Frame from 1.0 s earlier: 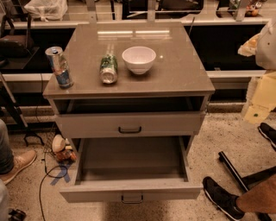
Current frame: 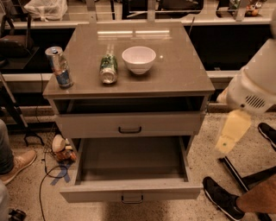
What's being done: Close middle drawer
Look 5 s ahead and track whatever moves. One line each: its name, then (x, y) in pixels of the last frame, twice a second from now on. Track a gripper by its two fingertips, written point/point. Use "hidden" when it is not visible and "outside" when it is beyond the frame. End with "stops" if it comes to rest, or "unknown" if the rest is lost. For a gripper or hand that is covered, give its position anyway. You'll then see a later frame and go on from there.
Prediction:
gray drawer with black handle: (131, 168) (131, 168) (131, 168) (131, 168) (131, 168) (131, 168) (131, 166) (131, 163) (131, 159) (131, 152) (131, 139)
robot gripper: (221, 153)/(218, 147) (194, 173)/(191, 167) (180, 186)/(178, 180) (173, 201)/(171, 196) (174, 214)/(172, 209) (179, 213)/(176, 209) (179, 204)/(177, 199) (178, 200)/(176, 195) (178, 196)/(176, 192) (173, 181)/(172, 176) (169, 165)/(168, 159)

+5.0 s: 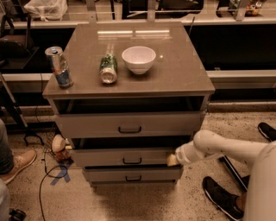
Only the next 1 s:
robot gripper: (169, 165)/(168, 159) (166, 161)/(166, 155) (164, 156)/(164, 151)

